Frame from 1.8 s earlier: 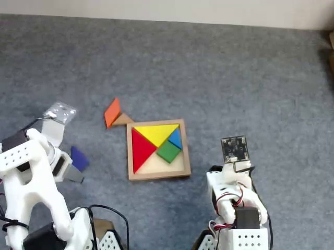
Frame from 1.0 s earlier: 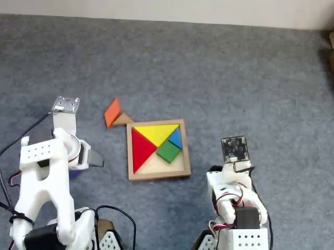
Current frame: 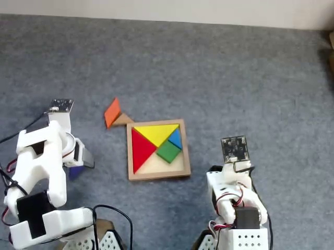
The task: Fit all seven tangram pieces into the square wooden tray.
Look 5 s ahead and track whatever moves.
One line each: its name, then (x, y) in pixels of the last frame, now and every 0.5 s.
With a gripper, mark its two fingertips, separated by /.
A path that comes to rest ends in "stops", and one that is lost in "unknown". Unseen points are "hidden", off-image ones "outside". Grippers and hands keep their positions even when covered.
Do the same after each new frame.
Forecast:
purple triangle: (78, 162) (78, 162) (79, 164) (81, 166) (79, 167) (99, 150) (139, 147) (165, 154) (171, 160) (171, 161) (174, 162)
left gripper: (94, 166)/(70, 163) (89, 167)/(72, 162) (88, 169)/(73, 164) (88, 171)/(75, 166) (84, 171)/(73, 166) (104, 156)/(94, 149) (143, 153)/(134, 145) (170, 160)/(161, 151) (179, 170)/(167, 156) (182, 163)/(167, 147) (183, 150)/(167, 136)
right gripper: (229, 180)/(235, 180) (229, 180)/(235, 180) (229, 180)/(236, 180) (230, 180)/(237, 180) (231, 180)/(237, 180) (243, 179)/(249, 180) (246, 179)/(252, 180) stops

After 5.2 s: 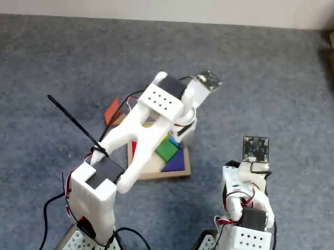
orange parallelogram: (112, 113) (112, 113) (112, 113) (108, 114) (102, 116) (99, 116) (98, 114) (96, 112) (96, 111) (95, 111) (93, 113)
left gripper: (184, 147)/(166, 133) (154, 133)/(135, 121) (124, 119)/(104, 109) (115, 116)/(96, 107) (110, 115)/(95, 108) (106, 117)/(92, 109) (103, 120)/(89, 110) (99, 123)/(86, 110) (106, 119)/(89, 108) (113, 114)/(92, 105) (105, 113)/(87, 104)

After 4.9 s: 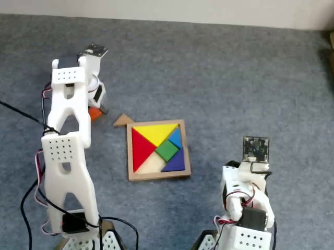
orange parallelogram: (93, 113) (93, 113) (91, 112) (91, 112) (91, 112) (114, 114) (135, 129) (146, 150) (148, 166) (148, 169) (144, 166)
left gripper: (106, 113)/(89, 104) (100, 111)/(82, 102) (106, 117)/(87, 105) (107, 117)/(89, 106) (101, 115)/(89, 107) (119, 117)/(110, 109) (141, 131)/(131, 124) (153, 153)/(143, 145) (157, 169)/(146, 160) (161, 172)/(145, 160) (153, 163)/(142, 153)

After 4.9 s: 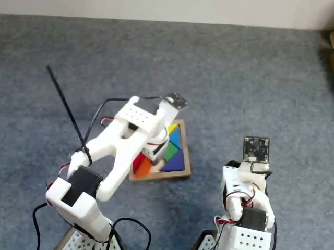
purple triangle: (175, 163) (175, 163) (175, 163) (181, 164) stops
orange parallelogram: (145, 166) (144, 166) (144, 165) (159, 169) (159, 169) (159, 169) (158, 169) (157, 169) (156, 169) (156, 167) (158, 164)
green square: (166, 150) (166, 150) (166, 150) (173, 148) (173, 148) (173, 148) (173, 148) (173, 148) (173, 148) hidden hidden
left gripper: (154, 164)/(143, 154) (151, 158)/(140, 150) (137, 159)/(129, 151) (150, 168)/(142, 159) (156, 159)/(147, 151) (153, 158)/(144, 150) (151, 162)/(142, 154) (158, 167)/(149, 158) (162, 172)/(152, 160) (164, 172)/(153, 160) (167, 168)/(156, 158)

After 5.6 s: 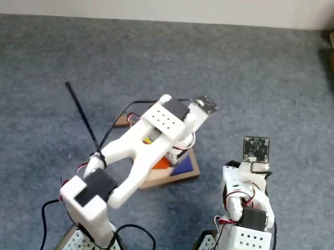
orange parallelogram: (160, 159) (156, 157) (154, 155) (155, 155) (155, 155) (157, 155) (160, 161) (162, 166) (164, 167) (164, 168) hidden
left gripper: (170, 165)/(159, 155) (164, 161)/(154, 152) (161, 159)/(150, 149) (159, 157)/(148, 146) (156, 153)/(145, 144) (161, 158)/(150, 149) (166, 165)/(155, 156) (169, 170)/(159, 161) (170, 171)/(160, 162) (171, 173)/(161, 164) (171, 180)/(161, 171)

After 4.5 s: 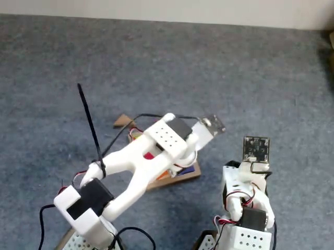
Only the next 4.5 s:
left gripper: (171, 173)/(161, 164) (171, 180)/(161, 171) (171, 173)/(161, 164) (171, 174)/(161, 165) (151, 147)/(139, 137) (132, 131)/(118, 117) (128, 128)/(118, 112) (123, 128)/(117, 111) (128, 127)/(120, 113) (129, 128)/(122, 114)

